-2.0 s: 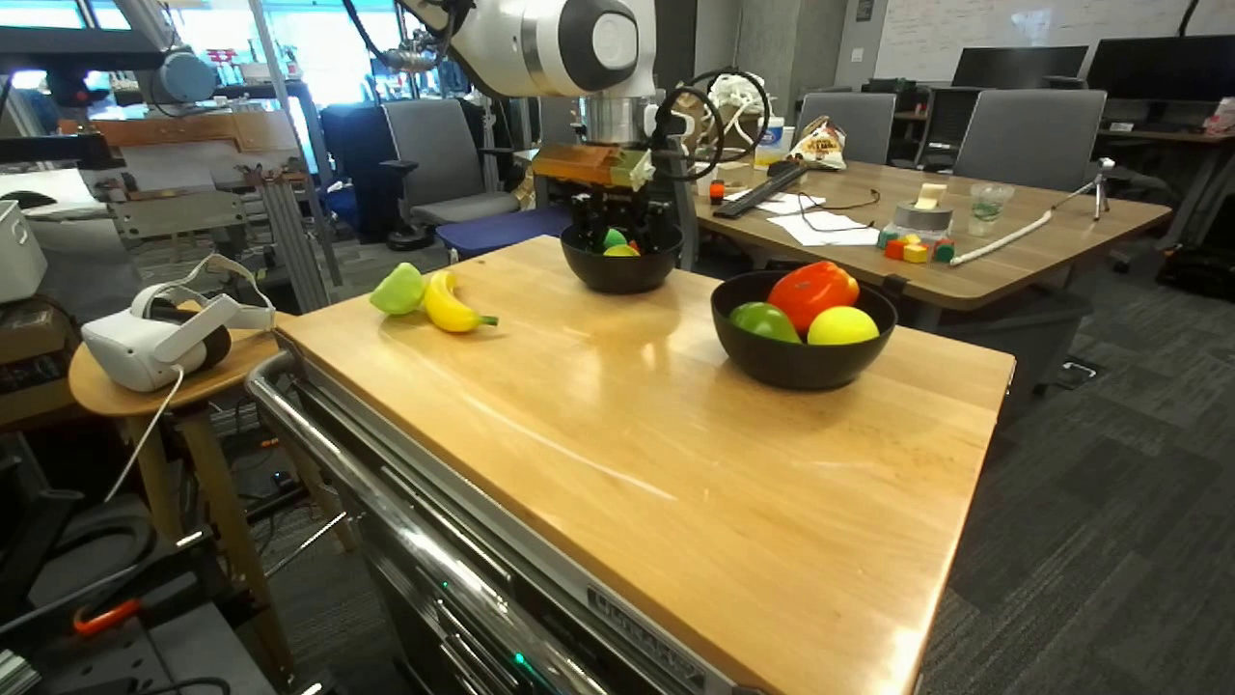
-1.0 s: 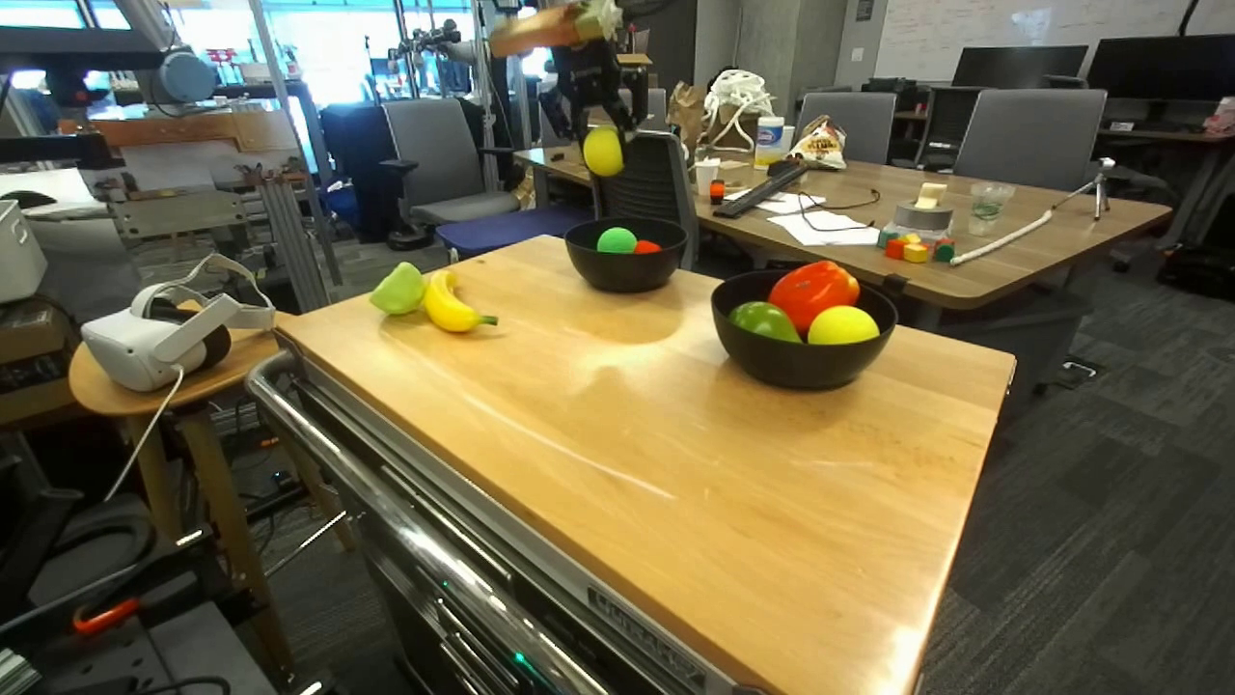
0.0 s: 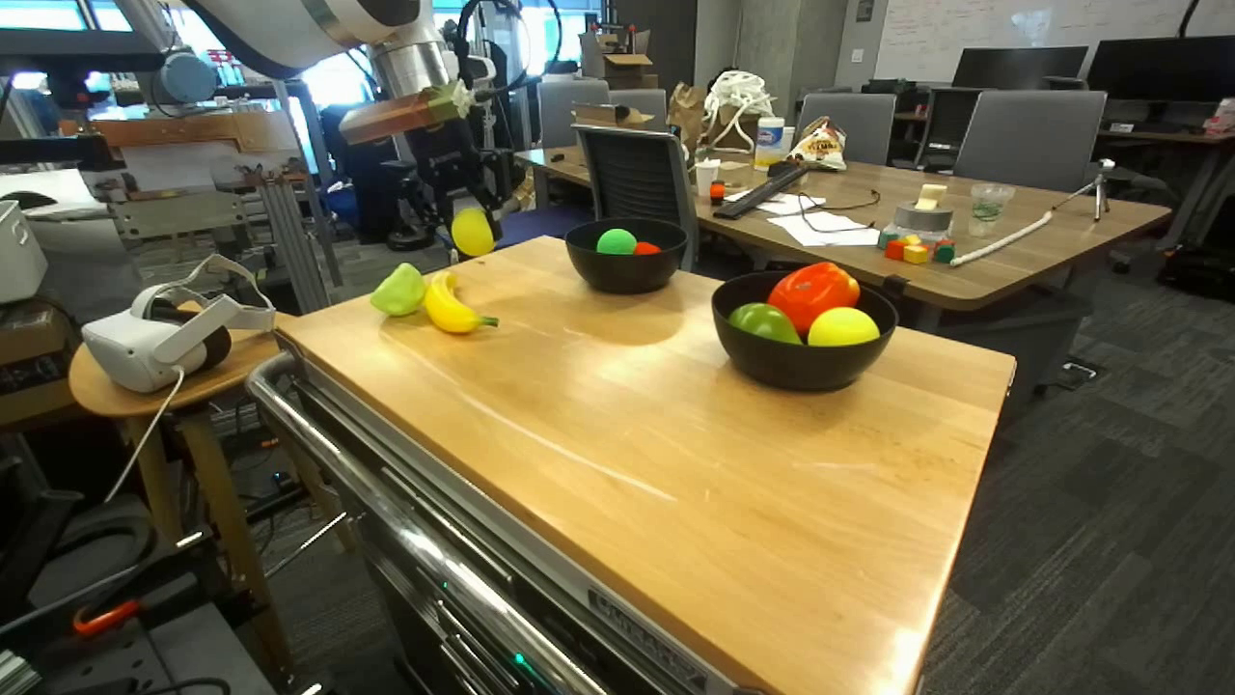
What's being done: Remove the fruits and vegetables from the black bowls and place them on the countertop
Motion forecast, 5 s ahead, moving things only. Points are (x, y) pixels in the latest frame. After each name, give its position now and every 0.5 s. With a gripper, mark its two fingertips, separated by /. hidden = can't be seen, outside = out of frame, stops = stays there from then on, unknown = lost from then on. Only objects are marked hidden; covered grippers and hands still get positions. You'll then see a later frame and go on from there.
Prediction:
yellow ball-shaped fruit: (471, 232) (498, 250) (526, 268) (553, 281) (573, 284) stops
gripper: (499, 240)/(466, 250) (493, 268)/(460, 279) (527, 201)/(469, 224) (596, 132)/(539, 157) (640, 164)/(582, 185) (646, 215)/(587, 228) (668, 242)/(608, 252) (678, 242)/(618, 250) (678, 261)/(626, 266) (672, 272)/(639, 275) (661, 274)/(628, 276)

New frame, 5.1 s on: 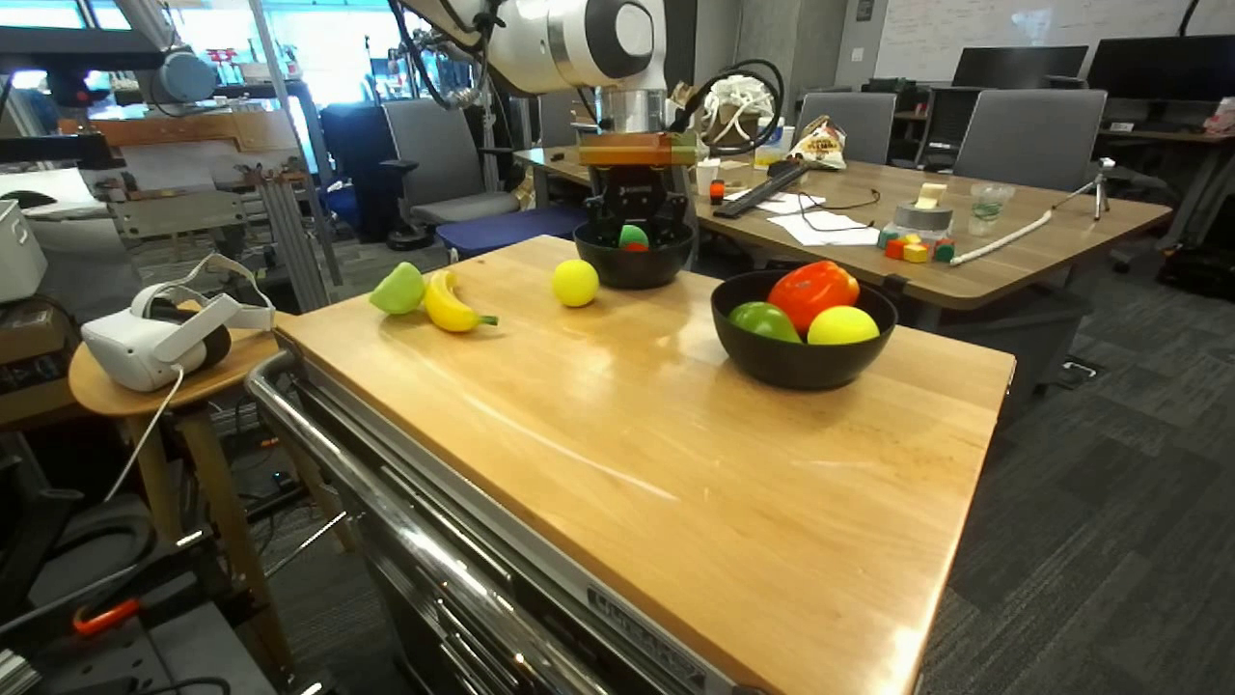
yellow ball-shaped fruit: (575, 284) (553, 293) (546, 300) (539, 307) stops
red strawberry: (635, 255) (597, 262) (567, 247) (538, 231) (509, 252) (501, 271) (493, 289) stops
black bowl: (633, 251) (609, 262) stops
gripper: (657, 274)/(623, 276) (616, 288)/(581, 287) (622, 239)/(586, 245) (573, 211)/(542, 219) (526, 265)/(496, 272) (511, 295)/(474, 302) (544, 204)/(487, 222) (606, 173)/(549, 199) (630, 199)/(572, 221) (657, 242)/(598, 250) (657, 268)/(602, 266)

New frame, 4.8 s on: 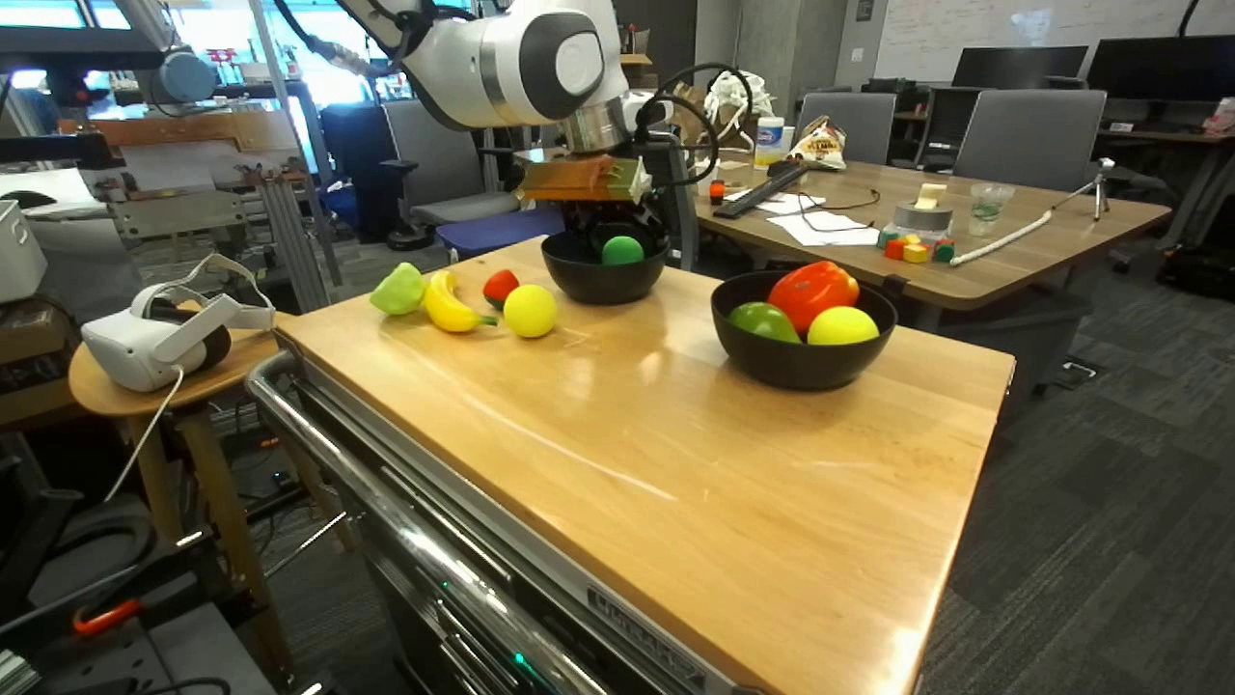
green ball-shaped fruit: (621, 255) (624, 256) (610, 243) (531, 181) (503, 204) (474, 257) stops
gripper: (657, 262)/(600, 262) (650, 274)/(613, 272) (632, 257)/(598, 257) (552, 189)/(517, 194) (527, 214)/(492, 219) (498, 270)/(460, 273) (516, 230)/(452, 241) (563, 73)/(492, 114) (592, 67)/(512, 113) (720, 117)/(632, 152) (813, 194)/(714, 211)

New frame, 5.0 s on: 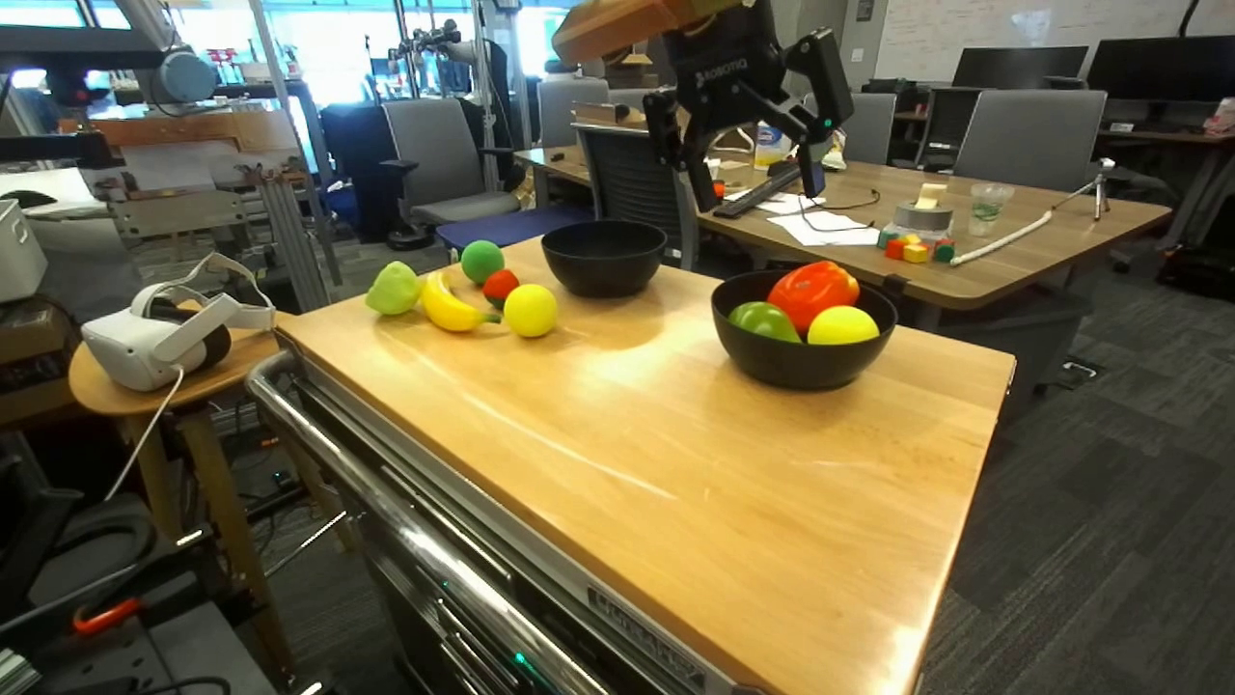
red bell pepper: (812, 297) (812, 297) (812, 297) (814, 299) (821, 305) (817, 302) (752, 266) (672, 221) (593, 295) (575, 339) (599, 363)
yellow lemon: (841, 334) (841, 334) (841, 334) (840, 336) (835, 344) (834, 344) (824, 334) (811, 323) stops
gripper: (813, 194)/(714, 211) (808, 216)/(723, 216) (818, 274)/(760, 246) (849, 299)/(793, 266) (846, 321)/(802, 289) (844, 319)/(798, 287) (827, 231)/(768, 214) (723, 182)/(658, 179) (625, 297)/(564, 279) (610, 342)/(548, 323) (637, 298)/(555, 287)

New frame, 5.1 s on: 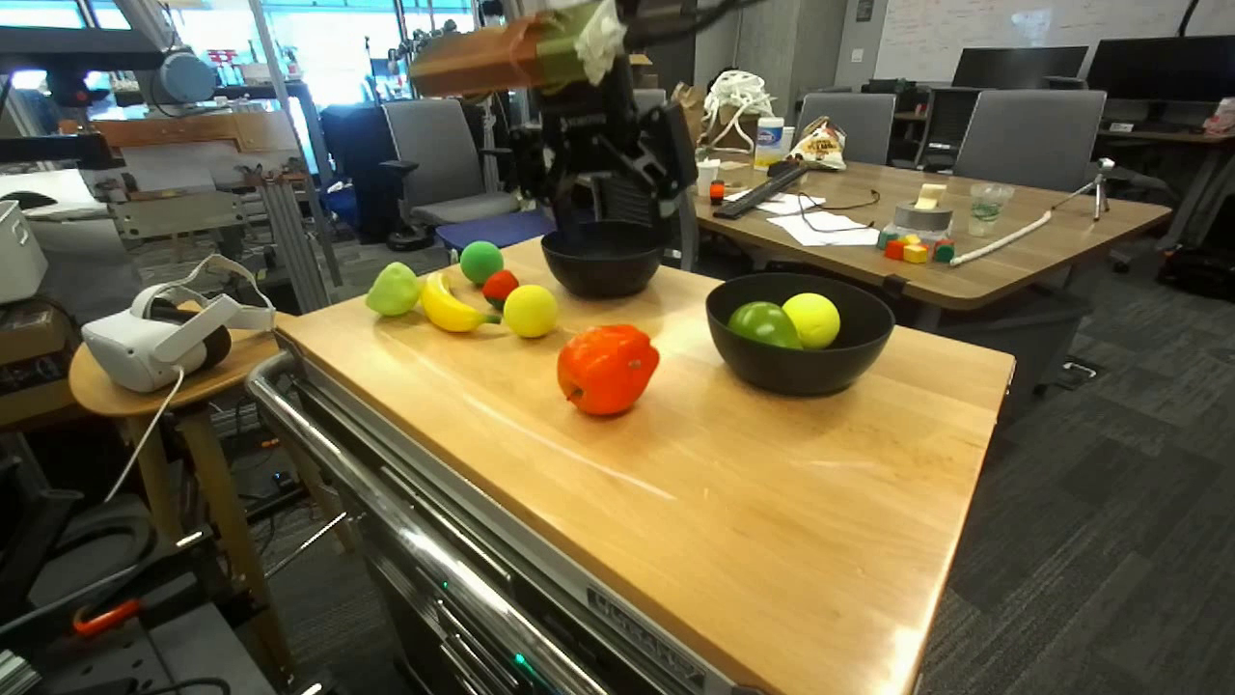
dark green avocado: (768, 330) (768, 330) (768, 330) (769, 331) (775, 334) (781, 337) (786, 338) (794, 337) (801, 336) (810, 334) (826, 332)
yellow lemon: (809, 320) (809, 320) (809, 320) (810, 319) (809, 312) (804, 304) (812, 307) (841, 323) (870, 338) (875, 337) (882, 336)
black bowl: (799, 332) (799, 332) (799, 332) (801, 332) (808, 326) (815, 319) (821, 320) (829, 327) (837, 334) stops
gripper: (663, 245)/(576, 247) (794, 181)/(699, 198) (820, 247)/(730, 252) (791, 295)/(705, 291) (796, 324)/(711, 317) (804, 354)/(718, 339) (792, 345)/(709, 326) (818, 287)/(732, 274) (861, 280)/(770, 269) (860, 357)/(772, 336) (865, 344)/(793, 327)

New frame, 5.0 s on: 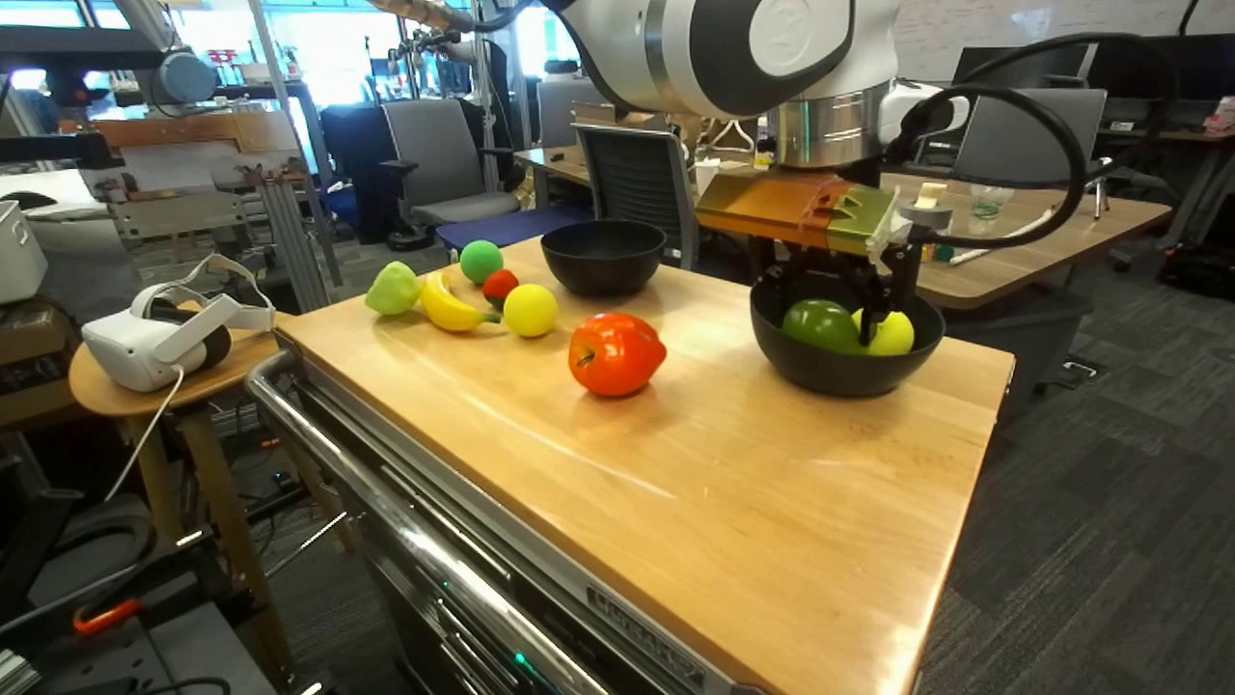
dark green avocado: (826, 332) (822, 292) (819, 252) (733, 256) (635, 265) (584, 282) (587, 307) (590, 333) stops
gripper: (865, 344)/(793, 327) (860, 338)/(794, 321) (854, 254)/(785, 254) (763, 160)/(704, 193) (630, 203)/(579, 229) (594, 284)/(542, 302) (617, 303)/(562, 323) (625, 310)/(551, 334) (661, 113)/(588, 176) (673, 16)/(583, 97) (751, 67)/(656, 131)

